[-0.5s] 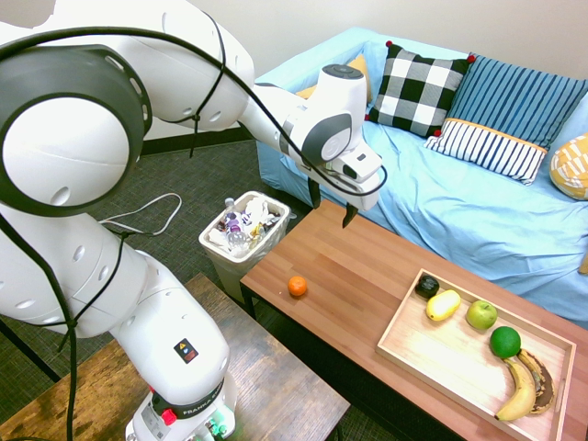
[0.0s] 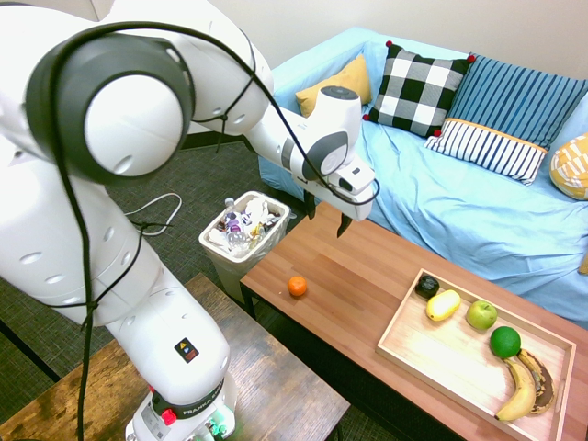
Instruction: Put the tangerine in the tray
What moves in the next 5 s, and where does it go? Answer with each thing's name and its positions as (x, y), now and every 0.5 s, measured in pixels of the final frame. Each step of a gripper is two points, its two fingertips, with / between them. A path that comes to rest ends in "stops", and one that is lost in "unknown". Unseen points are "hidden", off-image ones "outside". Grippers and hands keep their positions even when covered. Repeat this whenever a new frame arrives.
orange tangerine: (297, 286) (297, 286) (297, 286) (297, 285) (298, 284) (299, 283) (359, 289) (423, 296) (458, 340) (446, 354) (445, 351)
gripper: (341, 232)/(316, 215) (320, 264)/(299, 248) (310, 278)/(290, 263) (308, 286)/(289, 271) (305, 295)/(287, 278) (303, 290)/(292, 280) (337, 264)/(327, 255) (421, 281)/(410, 269) (460, 350)/(450, 336) (449, 363)/(440, 349) (447, 359)/(439, 345)

